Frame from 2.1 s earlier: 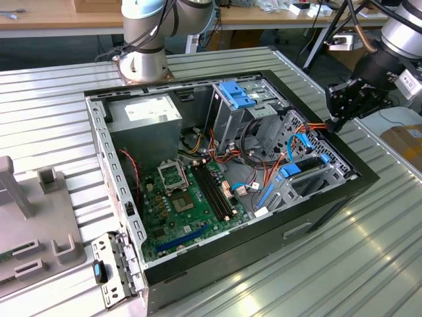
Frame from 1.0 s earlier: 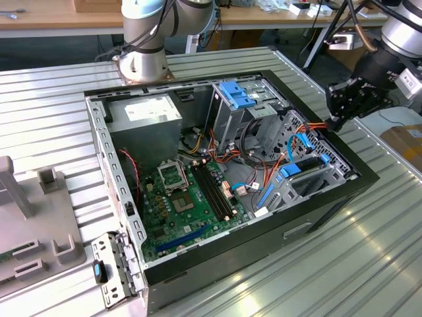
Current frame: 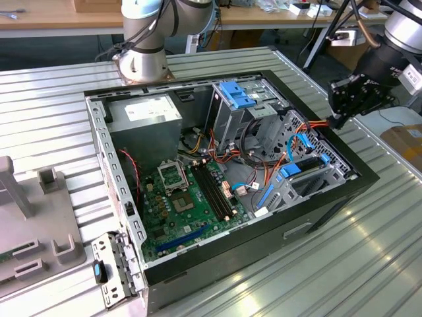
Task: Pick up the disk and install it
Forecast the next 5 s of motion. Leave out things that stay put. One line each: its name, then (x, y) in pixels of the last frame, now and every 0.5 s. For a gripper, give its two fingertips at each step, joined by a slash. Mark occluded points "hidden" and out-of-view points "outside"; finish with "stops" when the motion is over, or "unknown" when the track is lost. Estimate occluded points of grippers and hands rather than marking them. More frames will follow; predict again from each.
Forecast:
gripper: (333, 124)/(336, 124) (332, 124)/(334, 125) (325, 127)/(327, 127) (325, 127)/(328, 127) (326, 126)/(329, 126) (329, 122)/(332, 122) stops

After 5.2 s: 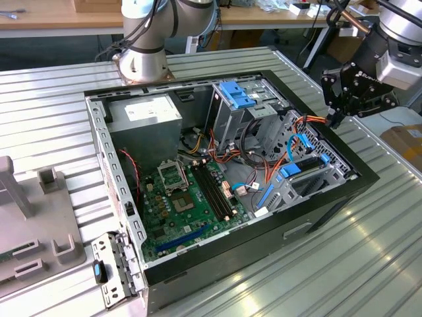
black SATA power connector: (331, 123) (331, 123) (332, 124) (332, 124) (333, 125) (333, 126) (332, 127) (330, 129) (327, 131) (324, 133) (322, 134)
gripper: (331, 122)/(334, 123) (332, 122)/(335, 124) (332, 122)/(335, 124) (333, 123)/(336, 124) (333, 124)/(336, 125) (334, 124)/(337, 126) (333, 127)/(336, 129) (331, 128)/(333, 130) (328, 130)/(331, 132) (324, 132)/(327, 135) (325, 134)/(327, 136)

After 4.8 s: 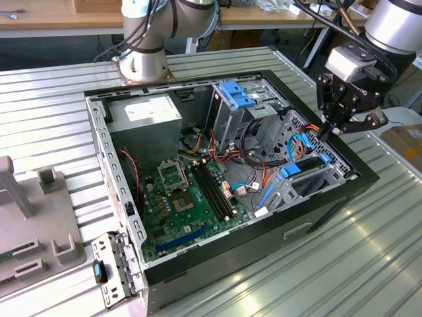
black SATA power connector: (322, 134) (322, 134) (322, 134) (323, 135) (324, 136) (325, 140) (326, 145) (326, 149) (322, 148) (314, 146) (312, 148)
gripper: (325, 133)/(327, 136) (325, 134)/(327, 136) (324, 132)/(326, 135) (325, 133)/(327, 136) (326, 135)/(328, 138) (327, 140)/(329, 142) (331, 149)/(333, 151) (329, 150)/(331, 152) (324, 149)/(326, 152) (316, 146)/(318, 149) (315, 148)/(317, 150)

